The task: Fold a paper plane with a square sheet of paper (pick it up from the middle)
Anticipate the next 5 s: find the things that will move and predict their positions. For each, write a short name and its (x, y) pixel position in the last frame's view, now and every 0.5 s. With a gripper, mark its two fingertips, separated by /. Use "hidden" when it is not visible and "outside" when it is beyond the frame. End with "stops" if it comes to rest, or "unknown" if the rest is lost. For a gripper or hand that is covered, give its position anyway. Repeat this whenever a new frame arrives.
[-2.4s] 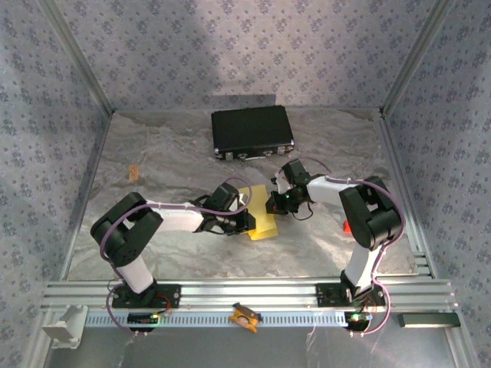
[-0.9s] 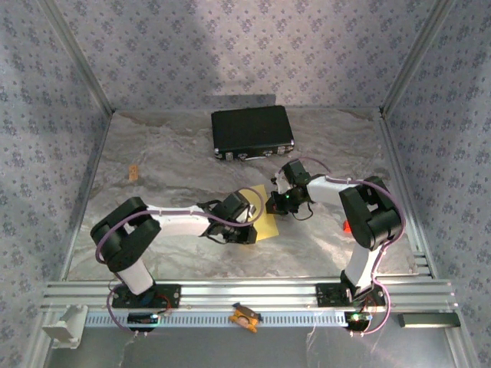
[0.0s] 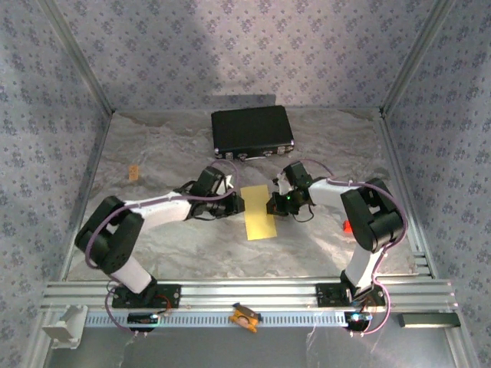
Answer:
robot's left gripper: (242, 210)/(245, 209) (247, 192)/(249, 191) (246, 195)/(249, 193) (250, 201)/(252, 200) (247, 200)/(249, 199) (246, 195)/(248, 194) (253, 190)/(256, 189) (252, 195)/(254, 194) stops
robot's right gripper: (268, 213)/(268, 213) (268, 213)/(268, 213) (268, 213)/(268, 213) (268, 213)/(268, 213) (268, 213)/(268, 213) (268, 214)/(269, 214) (279, 211)/(285, 214) (274, 228)/(282, 231) (271, 232)/(279, 237) stops

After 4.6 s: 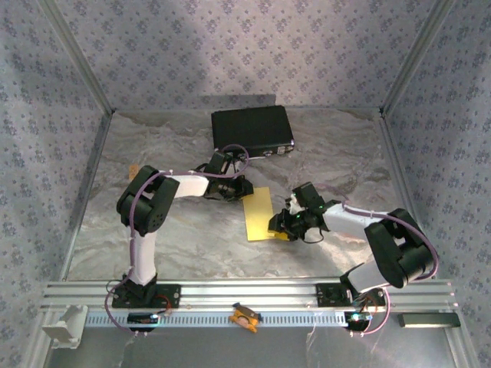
robot's left gripper: (251, 195)/(253, 194) (251, 194)/(253, 193) (251, 194)/(253, 193) (251, 195)/(253, 193) (251, 195)/(253, 193) (251, 195)/(253, 193) (251, 195)/(254, 194) (251, 195)/(254, 194) (252, 195)/(254, 194) (252, 195)/(256, 193) (242, 184)/(253, 180)
robot's right gripper: (269, 230)/(276, 235) (270, 233)/(277, 238) (270, 233)/(277, 239) (267, 227)/(274, 233) (267, 229)/(274, 235) (264, 225)/(272, 229) (263, 224)/(271, 229) (260, 213)/(269, 218) (260, 208)/(268, 213) (264, 214)/(267, 216) (269, 213)/(269, 213)

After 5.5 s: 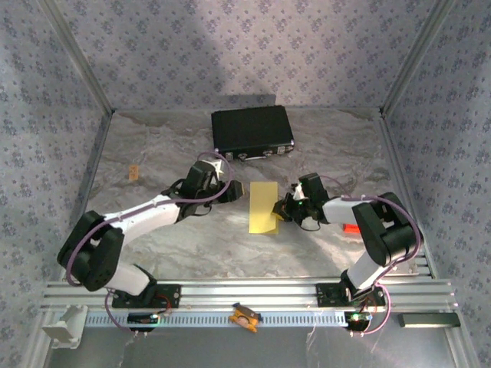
robot's left gripper: (228, 190)/(241, 188) (214, 180)/(233, 178) (205, 185)/(226, 184) (254, 204)/(269, 213) (264, 218)/(277, 237) (265, 217)/(277, 236) (268, 223)/(273, 230) (272, 225)/(272, 225) (272, 222)/(272, 223) (271, 219)/(272, 219) (271, 218)/(271, 218)
robot's right gripper: (272, 212)/(272, 212) (267, 206)/(271, 209) (270, 206)/(273, 208) (271, 208)/(272, 208) (272, 208)/(273, 209) (272, 208)/(273, 209) (272, 207)/(274, 208) (276, 204)/(279, 208) (284, 200)/(290, 206) (289, 200)/(296, 207) (289, 207)/(292, 210)

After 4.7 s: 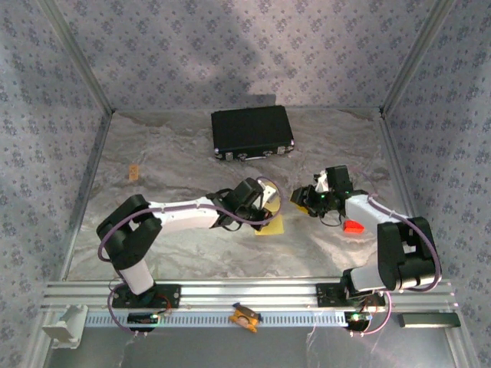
robot's right gripper: (290, 200)/(297, 206) (286, 211)/(286, 211) (276, 219)/(276, 219) (277, 223)/(277, 223) stops

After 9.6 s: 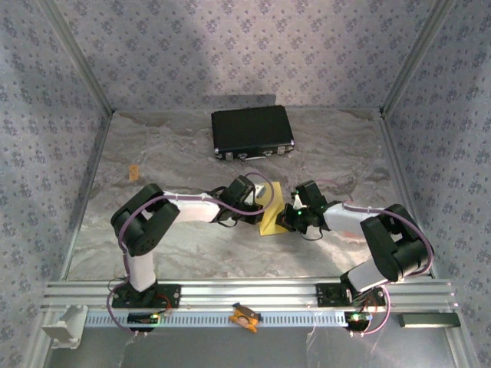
robot's right gripper: (277, 223)/(277, 223) (277, 223)/(277, 223) (277, 222)/(278, 223) (274, 213)/(274, 213) (269, 212)/(269, 212) (272, 215)/(273, 215) (278, 207)/(278, 207) (281, 207)/(281, 208) (283, 208)/(283, 208) (277, 208)/(277, 208) (276, 213)/(277, 213)

